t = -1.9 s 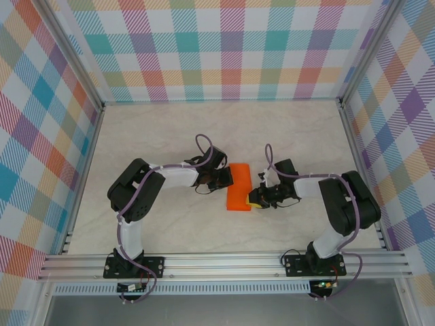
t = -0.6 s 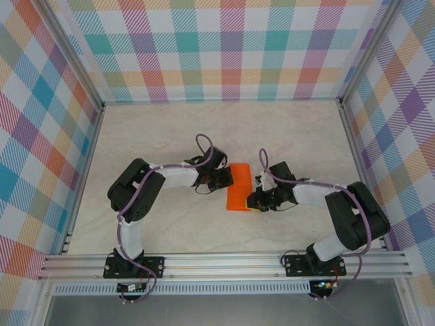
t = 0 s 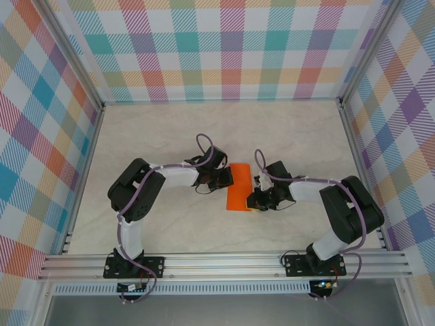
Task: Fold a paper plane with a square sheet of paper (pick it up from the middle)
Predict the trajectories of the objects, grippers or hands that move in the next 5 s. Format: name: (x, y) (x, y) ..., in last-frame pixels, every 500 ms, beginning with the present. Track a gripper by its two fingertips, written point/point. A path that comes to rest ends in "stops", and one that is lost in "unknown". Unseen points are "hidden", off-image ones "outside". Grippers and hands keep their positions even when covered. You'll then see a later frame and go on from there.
robot's right gripper: (246, 206)/(247, 207) (244, 188)/(245, 188) (244, 188)/(245, 188) (245, 190)/(246, 190) (244, 181)/(245, 181) (243, 171)/(244, 172) (245, 176)/(246, 176) (246, 167)/(247, 168) (246, 167)/(247, 168) (246, 165)/(247, 166) (248, 161)/(249, 162)

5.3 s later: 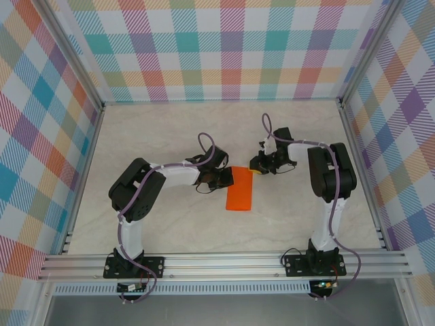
robot's left gripper: (232, 184)/(232, 184) (232, 184)/(232, 184) (232, 184)/(232, 184) (232, 184)/(232, 184) (232, 184)/(232, 184) (232, 184)/(232, 184) (228, 185)/(232, 185) (217, 193)/(225, 191) (222, 193)/(230, 190) (223, 193)/(232, 190) (227, 191)/(235, 188)
robot's right gripper: (248, 170)/(249, 170) (248, 169)/(249, 170) (248, 183)/(249, 184) (246, 192)/(248, 193) (246, 199)/(249, 200) (243, 208)/(245, 209) (245, 197)/(250, 198) stops

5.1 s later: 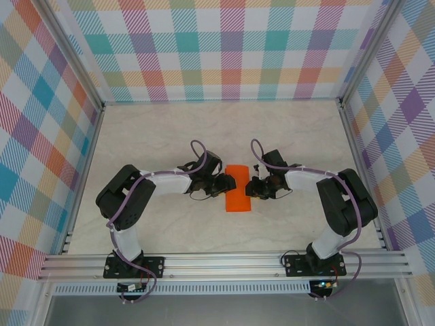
orange folded paper: (238, 188) (239, 187) (239, 188) (239, 188) (239, 187) (239, 187) (239, 187) (238, 187) (238, 185) (235, 186) (237, 198)
robot's left gripper: (227, 191)/(235, 188) (229, 190)/(237, 187) (232, 189)/(237, 186) (234, 187)/(237, 185) (234, 187)/(237, 185) (235, 187)/(238, 186) (234, 187)/(238, 186) (214, 184)/(224, 179) (196, 186)/(205, 182) (196, 187)/(204, 183) (208, 198)/(211, 197)
robot's right gripper: (246, 194)/(250, 195) (246, 190)/(252, 192) (249, 195)/(256, 195) (237, 211)/(246, 205) (228, 217)/(237, 204) (226, 209)/(234, 199) (231, 203)/(233, 201) (234, 200)/(234, 200) (233, 194)/(233, 194) (228, 187)/(228, 187) (234, 205)/(234, 205)

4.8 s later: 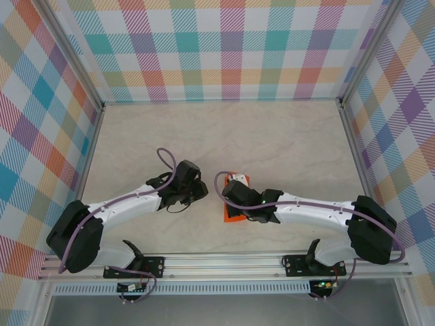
orange folded paper: (237, 197) (237, 198) (239, 200) (236, 196) (232, 193) (225, 190) (214, 188) (207, 190) (207, 193) stops
robot's left gripper: (201, 193)/(205, 191) (218, 207)/(220, 207) (228, 211)/(229, 210) (222, 208)/(223, 207) (189, 194)/(191, 192) (186, 200)/(188, 198) (184, 200)/(187, 199) (183, 200)/(186, 198) (194, 204)/(195, 203) (198, 208)/(199, 208) (201, 207)/(201, 207)
robot's right gripper: (232, 201)/(232, 201) (233, 206)/(233, 206) (237, 210)/(237, 210) (239, 206)/(239, 206) (220, 176)/(220, 176) (225, 181)/(225, 181) (220, 161)/(220, 161) (217, 189)/(217, 189) (213, 194)/(213, 194) (212, 197)/(212, 197) (212, 198)/(212, 198)

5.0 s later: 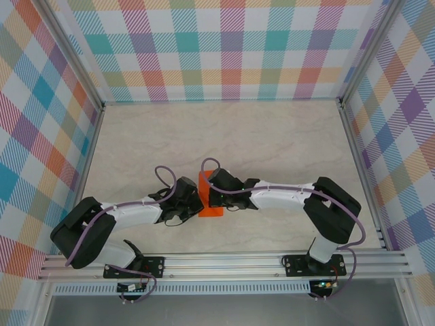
robot's left gripper: (201, 207)/(201, 207) (199, 207)/(199, 207) (199, 207)/(199, 207) (199, 207)/(199, 207) (199, 207)/(199, 207) (199, 207)/(199, 207) (199, 207)/(199, 207) (199, 207)/(199, 207) (199, 207)/(199, 207) (197, 204)/(198, 204) (204, 191)/(205, 190)

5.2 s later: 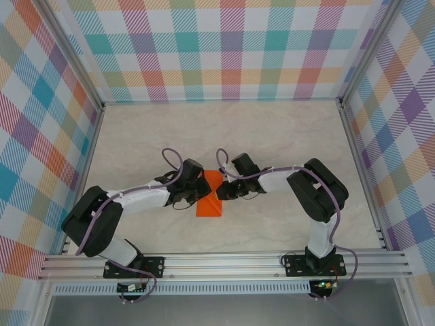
robot's right gripper: (217, 197)/(217, 197) (217, 197)/(217, 197) (217, 197)/(217, 197) (216, 197)/(217, 197) (218, 191)/(224, 190) (216, 200)/(217, 200) (213, 207)/(214, 208) (215, 210)/(216, 210) (218, 212)/(219, 212) (220, 209)/(222, 209) (214, 216)/(215, 216)

